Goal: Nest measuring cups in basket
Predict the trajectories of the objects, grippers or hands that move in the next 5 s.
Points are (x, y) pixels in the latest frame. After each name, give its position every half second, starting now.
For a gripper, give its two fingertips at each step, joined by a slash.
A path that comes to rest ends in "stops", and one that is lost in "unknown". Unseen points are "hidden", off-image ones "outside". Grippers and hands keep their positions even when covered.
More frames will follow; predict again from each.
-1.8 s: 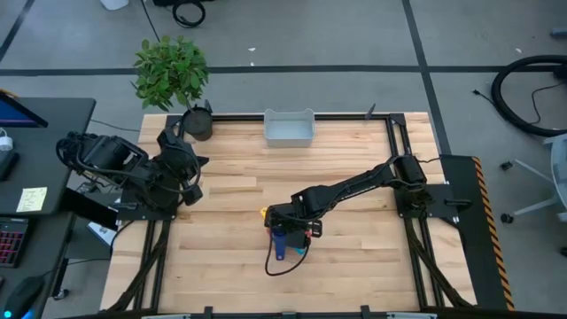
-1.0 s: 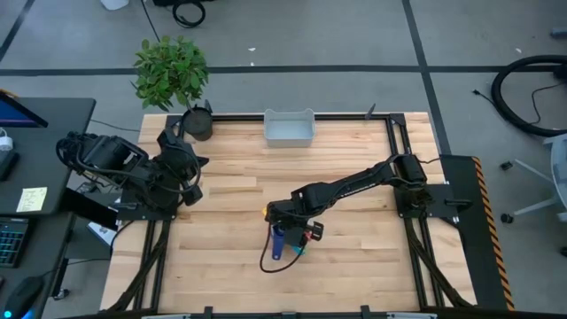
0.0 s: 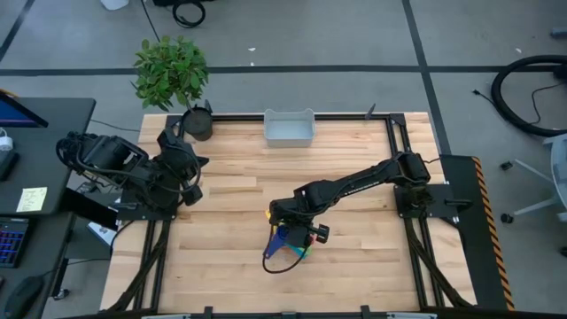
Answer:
robot's left gripper: (210, 161)/(210, 161) (210, 161)/(210, 161) (228, 170)/(228, 170) (243, 178)/(243, 178) (261, 188)/(261, 188) (271, 194)/(271, 194) (277, 204)/(277, 204) (282, 209)/(282, 210) (279, 212)/(279, 212) (277, 216)/(276, 216) (268, 221)/(268, 222)
robot's right gripper: (295, 240)/(291, 239) (305, 230)/(302, 228) (315, 222)/(315, 222) (339, 236)/(339, 236) (354, 215)/(354, 215) (334, 223)/(334, 223) (320, 215)/(320, 215) (315, 214)/(315, 214) (317, 216)/(317, 216) (305, 228)/(305, 228) (291, 242)/(291, 242)

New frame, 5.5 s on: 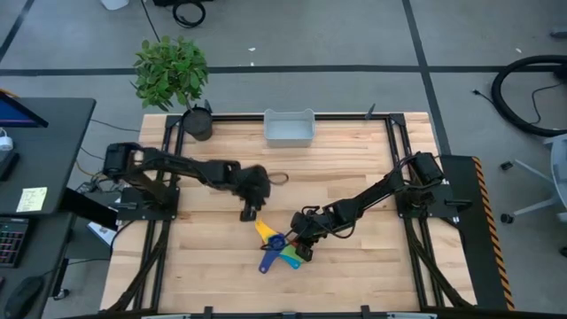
robot's left gripper: (265, 206)/(265, 206) (263, 201)/(262, 203) (255, 222)/(252, 231) (255, 224)/(252, 234) (257, 228)/(253, 238) (261, 223)/(258, 232) (261, 225)/(258, 234) (266, 224)/(264, 233) (267, 225)/(266, 231) (267, 229)/(267, 230) (269, 224)/(268, 224)

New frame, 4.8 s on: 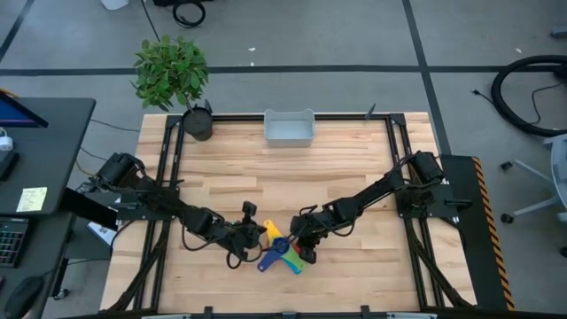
green measuring cup: (286, 252) (286, 253) (286, 254) (285, 254) (276, 250) stops
teal measuring cup: (284, 254) (284, 255) (283, 255) (282, 255) (274, 251) stops
red measuring cup: (288, 248) (288, 248) (288, 249) (286, 249) (279, 246) stops
robot's left gripper: (267, 229)/(267, 230) (272, 230)/(272, 231) (277, 220)/(277, 220) (276, 221)/(276, 221) (276, 217)/(276, 217) (267, 207)/(267, 207) (250, 215)/(250, 215) (245, 240)/(245, 240) (250, 250)/(250, 250) (250, 255)/(250, 255) (252, 257)/(252, 257)
robot's right gripper: (295, 249)/(295, 249) (298, 251)/(298, 251) (311, 257)/(311, 257) (290, 279)/(290, 279) (264, 291)/(264, 291) (280, 273)/(280, 273) (298, 251)/(298, 251) (297, 250)/(297, 250) (292, 252)/(292, 252) (290, 254)/(290, 254) (285, 258)/(285, 257)

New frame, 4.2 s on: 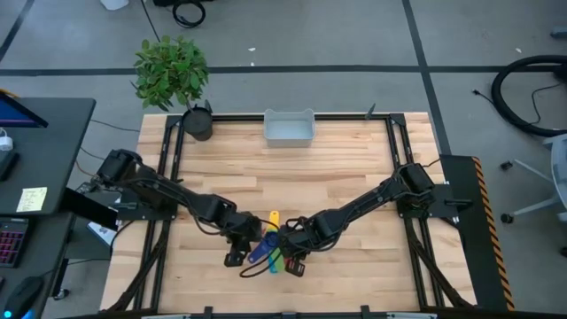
robot's left gripper: (250, 252)/(250, 252) (250, 256)/(250, 256) (256, 259)/(256, 259) (258, 259)/(258, 259) (258, 260)/(258, 260) (261, 261)/(261, 261) (264, 260)/(264, 260) (262, 257)/(262, 257) stops
robot's right gripper: (291, 252)/(291, 252) (288, 256)/(288, 255) (282, 257)/(282, 257) (280, 256)/(280, 255) (287, 256)/(287, 256) (282, 260)/(282, 260) (278, 259)/(278, 259) (289, 250)/(289, 249) (282, 209)/(282, 209) (275, 203)/(275, 203) (275, 213)/(275, 213)

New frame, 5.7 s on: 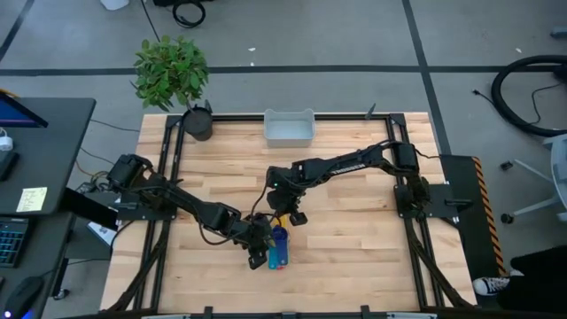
blue measuring cup: (281, 245) (281, 246) (281, 247) (282, 246) (283, 246) (284, 247) (286, 249) (288, 252) (295, 257) stops
yellow measuring cup: (279, 228) (279, 229) (280, 229) (283, 230) (287, 232) (288, 234) (291, 237) (297, 241) (307, 248) stops
green measuring cup: (280, 245) (280, 246) (280, 246) (282, 245) (283, 245) (284, 246) (286, 248) (288, 251) (295, 255) stops
teal measuring cup: (276, 247) (276, 247) (277, 247) (278, 246) (280, 246) (281, 247) (284, 248) (288, 252) (295, 256) stops
red measuring cup: (279, 247) (279, 247) (280, 247) (281, 246) (283, 246) (284, 247) (286, 249) (289, 253) (295, 257) stops
robot's left gripper: (268, 249)/(268, 249) (269, 248)/(269, 248) (269, 248)/(269, 248) (272, 244)/(272, 244) (271, 245)/(271, 245) (268, 249)/(268, 249) (270, 255)/(270, 255) (276, 259)/(276, 259) (286, 256)/(286, 256) (281, 251)/(281, 251) (272, 254)/(272, 254)
robot's right gripper: (279, 218)/(279, 217) (273, 210)/(273, 210) (270, 216)/(270, 216) (281, 218)/(281, 218) (296, 219)/(296, 219) (299, 223)/(299, 223) (300, 225)/(300, 225) (310, 229)/(310, 229) (313, 240)/(313, 240) (315, 220)/(315, 220) (332, 219)/(332, 219)

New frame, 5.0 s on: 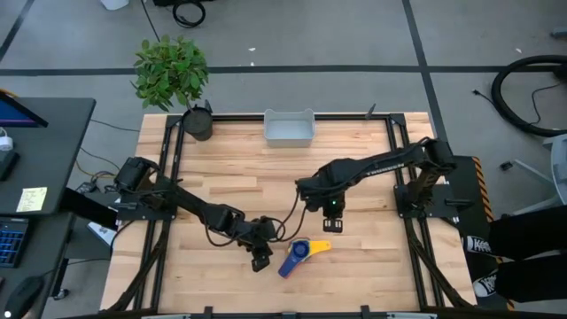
robot's left gripper: (272, 254)/(272, 254) (272, 254)/(272, 254) (274, 256)/(274, 256) (278, 260)/(278, 260) (278, 252)/(278, 252) (276, 243)/(276, 244) (273, 249)/(273, 251) (267, 256)/(267, 257) stops
robot's right gripper: (332, 219)/(332, 219) (334, 228)/(334, 228) (327, 239)/(327, 239) (321, 252)/(321, 251) (322, 249)/(322, 249) (321, 247)/(321, 246) (318, 253)/(317, 244) (322, 258)/(320, 250) (311, 256)/(308, 248) (306, 260)/(301, 250) (307, 264)/(301, 254)

